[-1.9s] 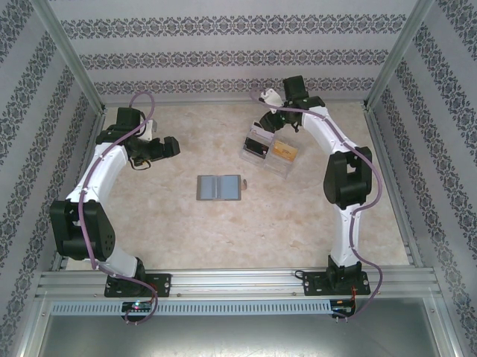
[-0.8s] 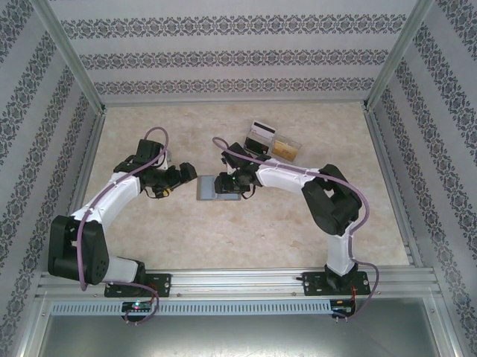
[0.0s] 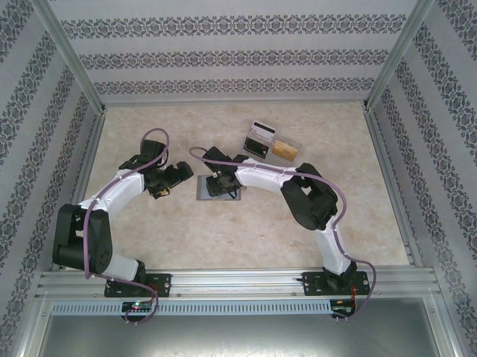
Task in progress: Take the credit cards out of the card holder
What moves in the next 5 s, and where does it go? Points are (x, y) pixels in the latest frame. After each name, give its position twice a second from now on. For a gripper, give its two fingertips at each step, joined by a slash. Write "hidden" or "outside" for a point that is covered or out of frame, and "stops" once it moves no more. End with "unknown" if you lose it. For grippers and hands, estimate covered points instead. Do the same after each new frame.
robot's left gripper: (169, 188)/(190, 175) (180, 186)/(195, 175) (203, 189)/(209, 185) (202, 191)/(207, 187) (205, 190)/(208, 188) (209, 190)/(213, 187) (229, 181)/(237, 176) (230, 183)/(236, 179) (207, 170)/(217, 163) (190, 186)/(201, 177) (199, 187)/(205, 183)
robot's right gripper: (212, 190)/(220, 188) (215, 190)/(220, 188) (216, 189)/(220, 188) (216, 189)/(220, 188) (216, 189)/(220, 188) (218, 182)/(227, 181) (240, 173)/(252, 174) (238, 172)/(249, 172) (222, 178)/(233, 177) (213, 189)/(226, 185) (217, 190)/(227, 187)

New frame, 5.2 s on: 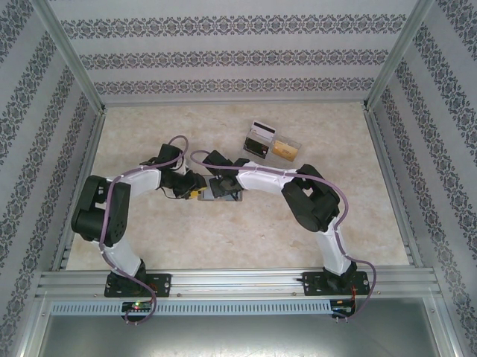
robot's left gripper: (201, 192)/(207, 188) (203, 192)/(210, 187) (203, 192)/(210, 188) (207, 192)/(213, 188) (211, 189)/(217, 185) (226, 183)/(234, 177) (216, 179)/(223, 174) (213, 183)/(219, 178) (216, 186)/(222, 183) (218, 187)/(222, 184) (220, 187)/(224, 185)
robot's right gripper: (217, 189)/(226, 187) (217, 188)/(226, 186) (218, 188)/(226, 186) (218, 187)/(226, 186) (219, 177)/(229, 177) (237, 167)/(248, 170) (232, 172)/(239, 172) (229, 185)/(235, 185) stops

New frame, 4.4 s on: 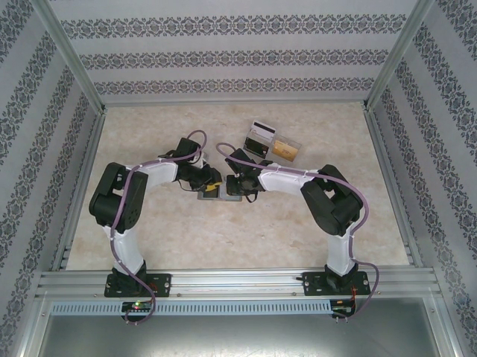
white credit card: (227, 188) (227, 188) (227, 187) (227, 187) (226, 186) (223, 185) (213, 178) (214, 158) (216, 145) stops
robot's left gripper: (218, 186)/(223, 183) (220, 187)/(224, 184) (221, 187)/(225, 185) (222, 186)/(224, 185) (221, 187)/(223, 186) (218, 186)/(219, 185) (208, 181)/(208, 181) (210, 157)/(210, 157) (213, 148)/(213, 147) stops
robot's right gripper: (230, 189)/(235, 189) (231, 188)/(235, 188) (229, 188)/(234, 188) (230, 188)/(235, 188) (230, 188)/(235, 188) (230, 188)/(234, 188) (226, 183)/(235, 183) (224, 149)/(236, 153) (222, 141)/(228, 147) (226, 143)/(231, 148) (224, 144)/(225, 146)

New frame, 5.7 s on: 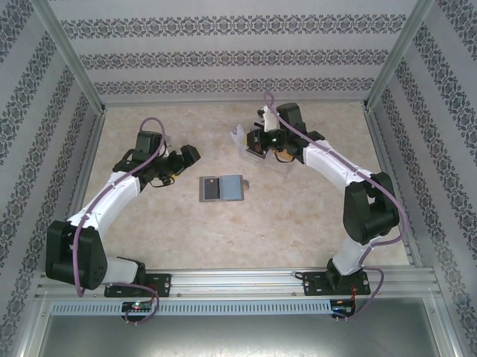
white credit card: (240, 137) (260, 119) (264, 121) (262, 127) (262, 130) hidden hidden hidden (264, 130) stops
robot's left gripper: (180, 172)/(198, 158) (169, 177)/(189, 164) (170, 178)/(190, 165) (171, 178)/(191, 166) (172, 179)/(192, 166) (171, 180)/(191, 168) (169, 181)/(189, 168) (176, 184)/(195, 171) (198, 189)/(205, 185) (203, 188)/(207, 186) (204, 188)/(206, 186)
robot's right gripper: (246, 138)/(246, 138) (266, 119)/(266, 119) (269, 121)/(270, 121) (268, 126)/(269, 126) (264, 130)/(271, 123) (241, 146)/(255, 141) (212, 185)/(221, 184) (214, 183)/(220, 184) stops

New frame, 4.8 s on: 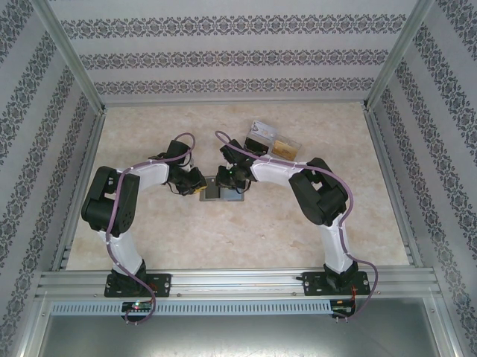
black credit card: (212, 188) (212, 188) (213, 189) (213, 189) (214, 189) (215, 188) (225, 183) (227, 167) (227, 154) (228, 148) (229, 146)
robot's left gripper: (204, 188)/(206, 186) (204, 188)/(206, 187) (204, 185)/(206, 184) (207, 182)/(208, 181) (207, 185)/(208, 185) (207, 186)/(209, 185) (205, 186)/(214, 181) (209, 169)/(221, 158) (224, 155)/(226, 151) (225, 146)/(225, 146) (213, 157)/(217, 147)
robot's right gripper: (217, 184)/(221, 184) (218, 183)/(219, 184) (225, 183)/(225, 183) (219, 182)/(223, 183) (218, 184)/(223, 185) (220, 184)/(220, 184) (229, 177)/(229, 177) (233, 160)/(234, 160) (235, 148)/(235, 148) (233, 144)/(234, 146) (230, 146)/(230, 146)

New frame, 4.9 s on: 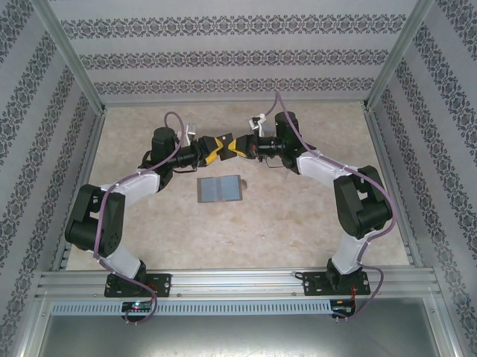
black credit card: (227, 147) (240, 144) (254, 141) (257, 143) (256, 145) stops
robot's left gripper: (220, 152)/(222, 145) (180, 178)/(194, 161) (162, 181)/(182, 168) (161, 183)/(182, 171) (162, 182)/(183, 171) (163, 183)/(184, 171) (171, 185)/(187, 174) (195, 191)/(204, 185) (202, 191)/(208, 188) (203, 194)/(207, 192) (203, 194)/(206, 193)
robot's right gripper: (229, 147)/(230, 147) (248, 142)/(248, 142) (258, 139)/(258, 139) (259, 140)/(259, 139) (258, 142)/(259, 141) (255, 141)/(261, 134) (232, 157)/(243, 154) (225, 187)/(233, 187) (231, 190)/(239, 190) stops

